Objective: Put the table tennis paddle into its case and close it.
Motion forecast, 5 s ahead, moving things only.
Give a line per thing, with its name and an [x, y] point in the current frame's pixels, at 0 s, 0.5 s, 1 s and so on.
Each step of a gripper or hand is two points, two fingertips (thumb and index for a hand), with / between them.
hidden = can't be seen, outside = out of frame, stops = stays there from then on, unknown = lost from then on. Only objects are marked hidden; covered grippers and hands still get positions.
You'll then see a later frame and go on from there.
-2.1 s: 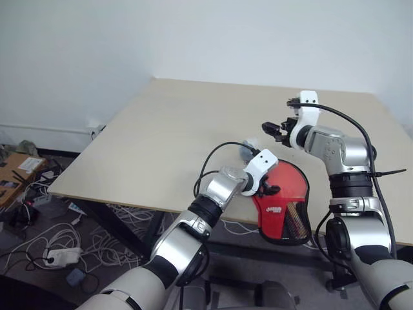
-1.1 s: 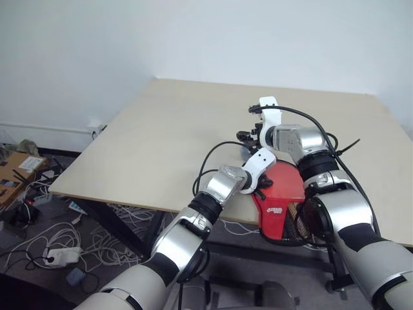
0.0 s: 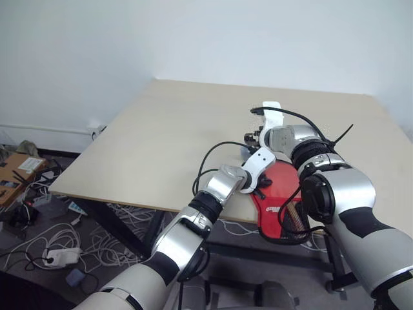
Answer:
blue and white plush keychain: [251, 152] [251, 152] [252, 152] [252, 151] [247, 141] [260, 143] [268, 144] [282, 145] [300, 148] [319, 158] [338, 171]
right gripper: [246, 143]/[254, 137] [245, 146]/[257, 141] [248, 149]/[256, 143] [250, 147]/[254, 145] [247, 137]/[250, 135] [260, 140]/[263, 138] [268, 140]/[272, 138] [283, 140]/[286, 138] [301, 142]/[304, 140] [321, 150]/[322, 148] [345, 166]/[345, 163]
human hand: outside outside outside outside outside outside [3, 94]/[0, 91] [9, 90]/[1, 80] [10, 87]/[0, 75] outside outside

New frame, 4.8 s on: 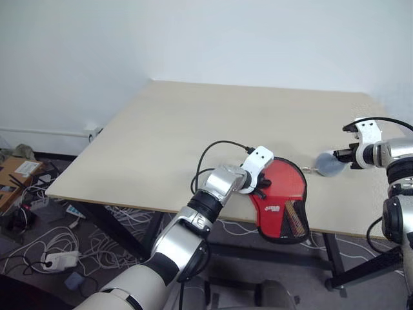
red table tennis paddle case: [281, 198] [285, 200] [288, 201] [289, 203] [289, 204] [288, 204] [288, 204] [288, 204] [288, 204] [288, 206] [284, 208]
blue and white plush keychain: [330, 163] [337, 188] [338, 204] [342, 216] [339, 215] [333, 213] [331, 212] [332, 218] [333, 224] [336, 236] [320, 249]
left gripper: [269, 181]/[272, 185] [271, 183]/[273, 186] [272, 184]/[275, 187] [274, 185]/[277, 188] [274, 185]/[277, 189] [275, 170]/[277, 174] [275, 171]/[277, 174] [274, 174]/[276, 177] [273, 178]/[275, 180] stops
right gripper: [334, 154]/[334, 152] [341, 186]/[343, 183] [342, 208]/[345, 201] [350, 225]/[352, 217] [342, 216]/[347, 208] [334, 212]/[339, 205] [332, 211]/[338, 205] [334, 222]/[339, 214] [336, 232]/[341, 224] [341, 249]/[345, 240] [326, 265]/[328, 255]

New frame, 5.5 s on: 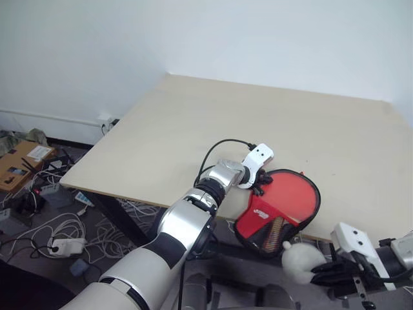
red table tennis paddle case: [279, 210] [277, 210] [276, 209] [276, 208] [283, 216] [281, 216] [274, 208] [270, 203] stops
blue and white plush keychain: [304, 263] [285, 262] [267, 253] [250, 245] [253, 213] [255, 196] [244, 179] [240, 176] [242, 182] [239, 183] [237, 183]
left gripper: [270, 178]/[273, 181] [274, 177]/[276, 180] [279, 174]/[281, 177] [284, 172]/[286, 175] [285, 171]/[287, 173] [283, 167]/[285, 170] [269, 151]/[271, 153] [257, 141]/[259, 144] [249, 138]/[252, 141] [247, 137]/[249, 140] [244, 137]/[246, 140]
right gripper: [310, 281]/[312, 271] [291, 276]/[292, 266] [271, 260]/[273, 251] [252, 245]/[253, 236] [256, 206]/[259, 199] [258, 189]/[262, 182] [247, 171]/[251, 166] [241, 171]/[247, 165] [243, 184]/[249, 176] [240, 184]/[246, 175] [248, 176]/[258, 166]

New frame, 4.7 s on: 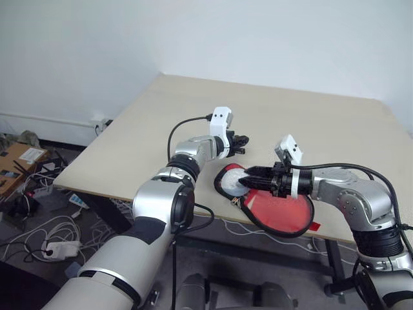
red table tennis paddle case: [269, 201] [269, 201] [269, 201] [268, 201] [267, 200] [267, 200] [266, 198] [265, 198] [265, 197] [261, 192] [254, 186]
blue and white plush keychain: [236, 182] [237, 183] [237, 182] [236, 182] [234, 181] [234, 178] [226, 173] [224, 176] [221, 179] [212, 177] [199, 174]
left gripper: [247, 138]/[249, 140] [242, 137]/[245, 139] [240, 148]/[243, 153] [241, 163]/[244, 170] [251, 176]/[250, 189] [244, 170]/[248, 193] [229, 166]/[234, 185] [229, 171]/[233, 186] [223, 175]/[226, 182] [213, 173]/[215, 178] [201, 168]/[202, 172]
right gripper: [238, 180]/[244, 171] [254, 173]/[267, 162] [261, 183]/[270, 176] [262, 191]/[265, 188] [263, 191]/[267, 188] [264, 191]/[267, 187] [263, 191]/[267, 187] stops

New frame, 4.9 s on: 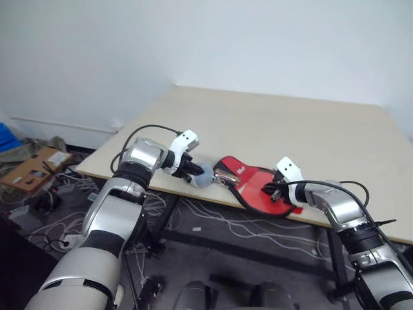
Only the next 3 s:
red table tennis paddle case: [256, 187] [246, 181] [238, 178] [236, 178] [234, 178] [233, 179] [230, 180]
blue and white plush keychain: [201, 175] [192, 169] [182, 162] [175, 157] [171, 155] [167, 155] [163, 155]
left gripper: [203, 170]/[204, 173] [194, 163]/[195, 166] [183, 155]/[184, 160] [176, 150]/[178, 161] [172, 144]/[174, 151] [153, 136]/[162, 141] [128, 112]/[148, 123]
right gripper: [261, 189]/[264, 186] [259, 189]/[263, 186] [258, 189]/[261, 186] [255, 189]/[258, 186] [253, 189]/[256, 185] [251, 187]/[254, 184] [246, 185]/[249, 182]

